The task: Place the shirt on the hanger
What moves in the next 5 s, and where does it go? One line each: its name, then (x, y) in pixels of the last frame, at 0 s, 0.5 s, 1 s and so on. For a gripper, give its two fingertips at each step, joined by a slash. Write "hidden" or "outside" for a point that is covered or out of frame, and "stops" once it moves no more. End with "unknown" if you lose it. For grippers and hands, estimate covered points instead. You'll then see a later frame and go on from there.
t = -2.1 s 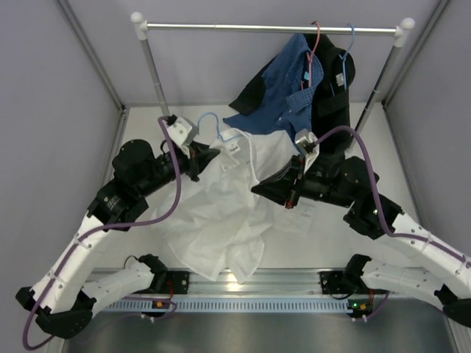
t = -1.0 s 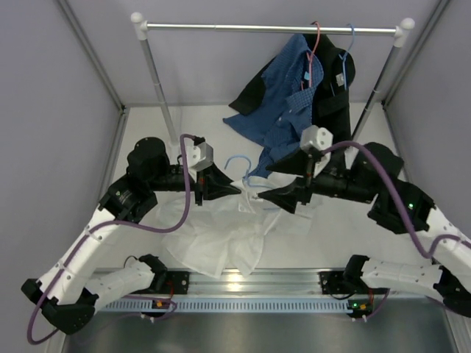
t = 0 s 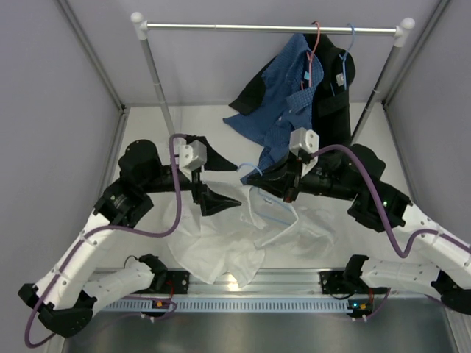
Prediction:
white shirt: (243, 229) (254, 212) (276, 211) (270, 208) (262, 210) (254, 213) (253, 221) (253, 222) (254, 219) (250, 217) (249, 218)
light blue hanger: (265, 202) (301, 190) (326, 190) (319, 196) (306, 193) (291, 188) (284, 197) (281, 197) (280, 186) (278, 180) (275, 184)
robot's left gripper: (238, 168)/(241, 201) (182, 168)/(206, 185) (211, 154)/(231, 165) (203, 136)/(203, 136) (187, 130)/(191, 131) (189, 107)/(210, 133) (254, 153)/(249, 184) (264, 168)/(258, 192) (265, 183)/(265, 184) (257, 172)/(256, 173) (254, 182)/(253, 183)
robot's right gripper: (247, 180)/(247, 178) (290, 161)/(291, 160) (317, 159)/(318, 158) (310, 169)/(311, 168) (308, 175)/(309, 174) (289, 171)/(289, 170) (281, 186)/(281, 185) (277, 187)/(277, 185) (281, 174)/(285, 163) (322, 200)/(334, 173) (302, 207)/(307, 187)

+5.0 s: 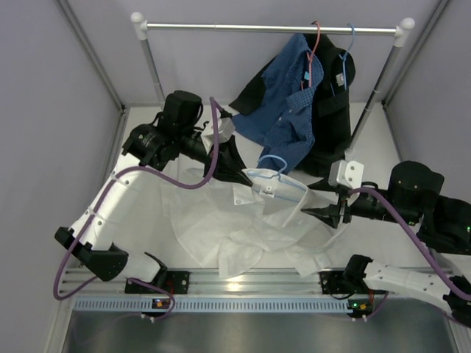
white shirt: (249, 218) (250, 220) (250, 220) (255, 215) (255, 201) (248, 162) (248, 154) (251, 156) stops
light blue hanger: (275, 185) (271, 188) (271, 190) (274, 167) (272, 138) (255, 65) (254, 52) (256, 57) (255, 63) stops
robot's left gripper: (254, 182)/(253, 183) (250, 187)/(249, 188) (250, 187)/(249, 188) (256, 166)/(244, 196) (176, 103)/(207, 126) (129, 169)/(161, 174) (147, 187)/(175, 193) (143, 187)/(171, 191) (139, 187)/(168, 189) (136, 186)/(165, 184) (128, 188)/(156, 180)
robot's right gripper: (301, 208)/(306, 188) (291, 207)/(292, 197) (287, 205)/(287, 202) (292, 185)/(293, 183) (288, 165)/(289, 163) (255, 86)/(257, 85) (256, 72)/(257, 71) (254, 75)/(256, 75) (238, 81)/(271, 80) (311, 96)/(350, 96) (348, 174)/(384, 175)

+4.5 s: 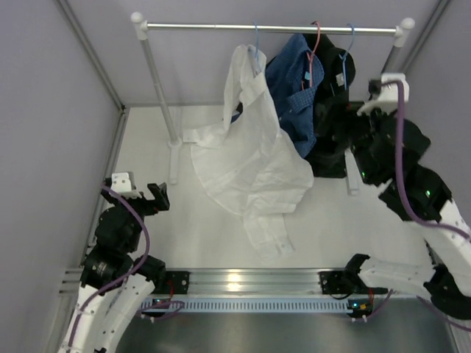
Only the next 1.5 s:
robot's right gripper: (317, 104)/(357, 104) (349, 175)/(384, 176) (350, 180)/(385, 183) (347, 180)/(382, 183)

